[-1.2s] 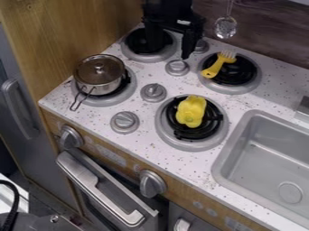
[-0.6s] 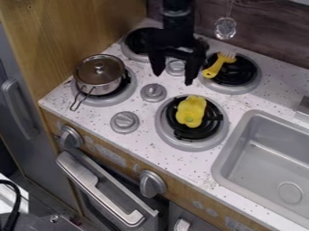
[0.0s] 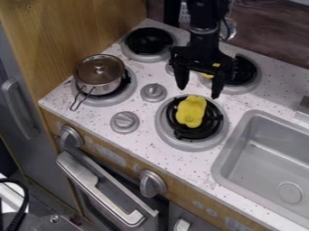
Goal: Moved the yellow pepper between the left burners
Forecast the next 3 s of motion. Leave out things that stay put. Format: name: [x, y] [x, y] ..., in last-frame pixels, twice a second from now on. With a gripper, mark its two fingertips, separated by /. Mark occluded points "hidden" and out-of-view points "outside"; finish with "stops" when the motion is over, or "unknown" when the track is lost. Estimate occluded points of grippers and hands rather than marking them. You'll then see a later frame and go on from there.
yellow pepper: [191, 111] [190, 111] [188, 111] [187, 105] [176, 85] [154, 62] [142, 72]
black robot gripper: [182, 89]/[214, 98] [174, 103]/[206, 112] [171, 111]/[202, 121] [169, 107]/[200, 117] [160, 88]/[189, 96] [138, 68]/[165, 71] [127, 78]/[154, 80]

